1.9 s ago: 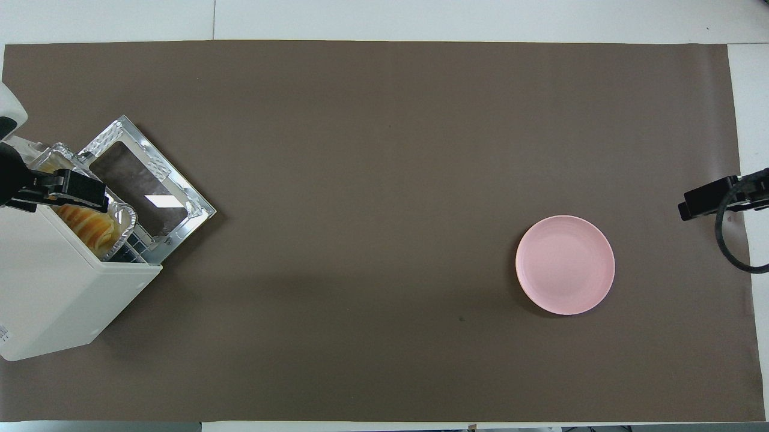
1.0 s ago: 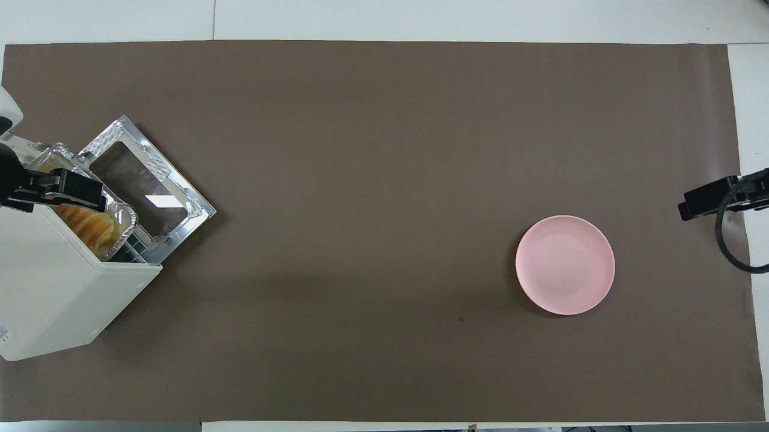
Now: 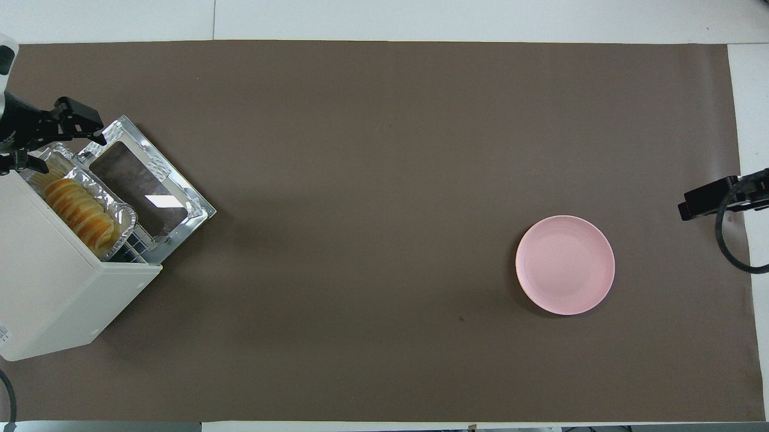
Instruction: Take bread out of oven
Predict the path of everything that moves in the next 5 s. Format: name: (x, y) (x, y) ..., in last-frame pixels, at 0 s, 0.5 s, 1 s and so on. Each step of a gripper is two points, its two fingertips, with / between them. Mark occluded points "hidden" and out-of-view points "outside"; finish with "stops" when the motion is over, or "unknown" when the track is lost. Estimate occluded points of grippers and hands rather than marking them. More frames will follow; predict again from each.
foil tray: (79, 204) (79, 204) (79, 204) (79, 204) (81, 205) (93, 202) (165, 196) (238, 192) (300, 194) (335, 194) (360, 202)
golden ridged bread loaf: (82, 214) (82, 214) (82, 214) (82, 214) (83, 214) (93, 209) (165, 197) (237, 190) (297, 193) (333, 194) (358, 202)
robot's left gripper: (98, 138)/(44, 165) (106, 138)/(58, 165) (118, 143)/(78, 174) (124, 150)/(88, 182) (122, 166)/(100, 187) (109, 175)/(109, 176) (151, 144)/(150, 145) (270, 156)/(270, 157) (330, 169)/(329, 169) (375, 174)/(375, 174) (391, 192)/(391, 192)

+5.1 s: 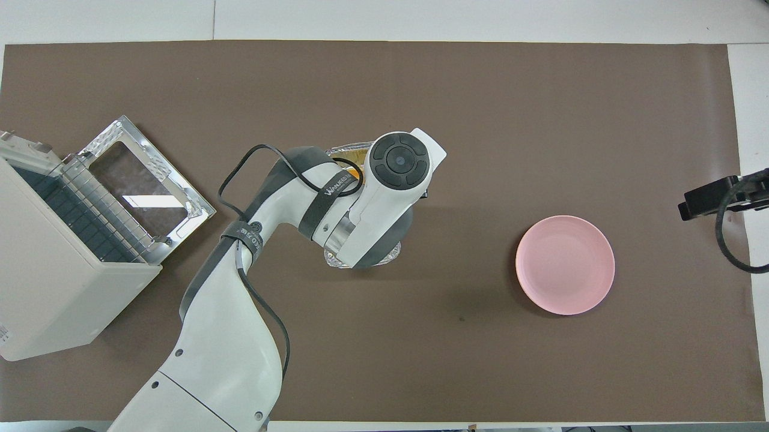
foil tray: (362, 205) (359, 209) (359, 209) (359, 209) (359, 209) (359, 209) (364, 210) (403, 180) (521, 140) (550, 134) (553, 133)
golden ridged bread loaf: (361, 205) (358, 209) (358, 209) (358, 209) (358, 209) (358, 209) (363, 211) (401, 184) (512, 148) (542, 138) (544, 137)
robot's left gripper: (390, 194)/(390, 194) (392, 194)/(375, 196) (309, 128)/(261, 146) (109, 159)/(47, 177) (84, 217)/(18, 234) (81, 222)/(16, 233) (95, 222)/(29, 229) stops
robot's right gripper: (755, 202)/(686, 212) (755, 202)/(687, 212) (727, 191)/(660, 203) (535, 173)/(482, 187) (414, 171)/(370, 179) (403, 174)/(371, 181) (387, 177)/(386, 177) (428, 152)/(427, 152) (549, 108)/(548, 108) (573, 104)/(570, 104) (578, 101)/(545, 104)

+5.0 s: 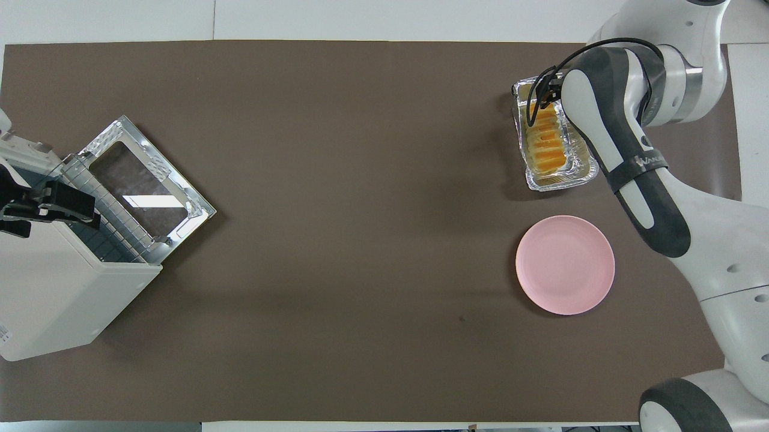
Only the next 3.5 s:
golden ridged bread loaf: (544, 137) (545, 138) (549, 147) (554, 189) (558, 231) (562, 271) stops
robot's right gripper: (577, 101)/(542, 104) (555, 120)/(528, 123) (556, 126)/(550, 126) (581, 181)/(576, 182) (565, 250)/(560, 251) (575, 256)/(555, 258) (656, 211)/(595, 221) (715, 194)/(648, 204)

